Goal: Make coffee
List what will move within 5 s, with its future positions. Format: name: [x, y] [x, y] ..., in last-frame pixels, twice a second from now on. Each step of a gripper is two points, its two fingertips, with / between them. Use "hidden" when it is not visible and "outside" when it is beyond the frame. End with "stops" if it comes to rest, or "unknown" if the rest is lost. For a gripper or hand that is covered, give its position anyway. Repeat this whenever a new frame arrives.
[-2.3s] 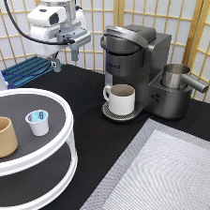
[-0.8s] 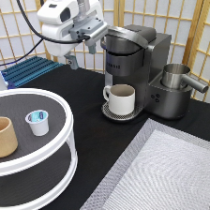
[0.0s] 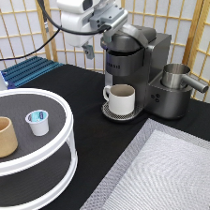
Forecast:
coffee machine lid with silver handle: [127, 37] [128, 31] [129, 26] [130, 23] stops
robot gripper: [91, 58]/[108, 42] [101, 36]/[118, 24] [106, 20]/[122, 14] [107, 11]/[122, 9] [105, 5]/[121, 4] [95, 9]/[114, 7] [82, 33]/[106, 27] [64, 65]/[92, 54] [41, 84]/[76, 71] [20, 94]/[65, 84] [9, 95]/[56, 93]

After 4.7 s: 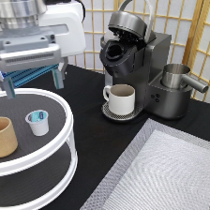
robot gripper: [11, 98]/[59, 88] [8, 94]/[53, 96] [11, 85]/[48, 97] [19, 70]/[53, 82] [36, 63]/[68, 73] [41, 73]/[71, 84] [38, 85]/[66, 96] [29, 92]/[56, 104] [26, 107]/[53, 119] [26, 118]/[50, 130] [30, 121]/[50, 131]

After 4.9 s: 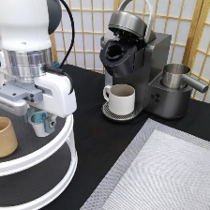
white coffee pod with teal top: [40, 123] [45, 115] [57, 89] [78, 63] [97, 45] [108, 34] [110, 36] [111, 44] [111, 50] [113, 52] [112, 49]
robot gripper: [30, 122]/[49, 133] [34, 115]/[53, 123] [45, 90]/[66, 94] [66, 65]/[88, 66] [89, 47]/[107, 47] [101, 36]/[118, 35] [103, 37]/[119, 38] [103, 45]/[118, 47] [104, 50]/[119, 53] [106, 54]/[120, 57] [105, 53]/[119, 56]

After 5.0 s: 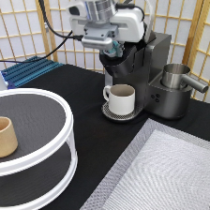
white coffee pod with teal top: [112, 49] [114, 48] [115, 49] [115, 49] [115, 49] [115, 49] [115, 49] [120, 48] [122, 50] stops
coffee machine lid with silver handle: [131, 22] [130, 24] [130, 24] [130, 24] [130, 24] [130, 24] [130, 24] [129, 27] [127, 33] stops
robot gripper: [105, 53]/[119, 56] [105, 52]/[123, 54] [103, 48]/[128, 50] [96, 38]/[124, 35] [100, 16]/[129, 12] [110, 5]/[138, 2] [113, 7]/[138, 6] [113, 18]/[137, 19] [106, 32]/[132, 35] [99, 25]/[127, 27] [95, 13]/[125, 13]

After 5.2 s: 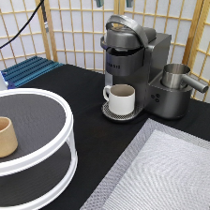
coffee machine lid with silver handle: [127, 34] [127, 34] [127, 34] [127, 39] [127, 40] [127, 39] [127, 38] [127, 38] [126, 41] stops
robot gripper: [100, 7]/[129, 7] [105, 2]/[132, 4] [108, 11]/[129, 19] [111, 27]/[134, 37] [112, 30]/[137, 40] [116, 13]/[142, 16] [112, 10]/[138, 12] [106, 23]/[130, 27] [101, 55]/[124, 65] [103, 69]/[128, 77] [105, 55]/[134, 60]

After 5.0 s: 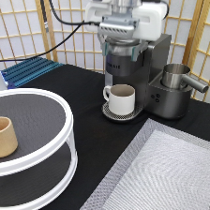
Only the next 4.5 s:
robot gripper: [105, 55]/[134, 60] [107, 29]/[141, 28] [114, 21]/[146, 15] [115, 28]/[139, 20] [113, 29]/[126, 21] [113, 35]/[124, 25] [111, 45]/[122, 35] [112, 45]/[122, 36] [114, 32]/[122, 24] [107, 23]/[118, 15]

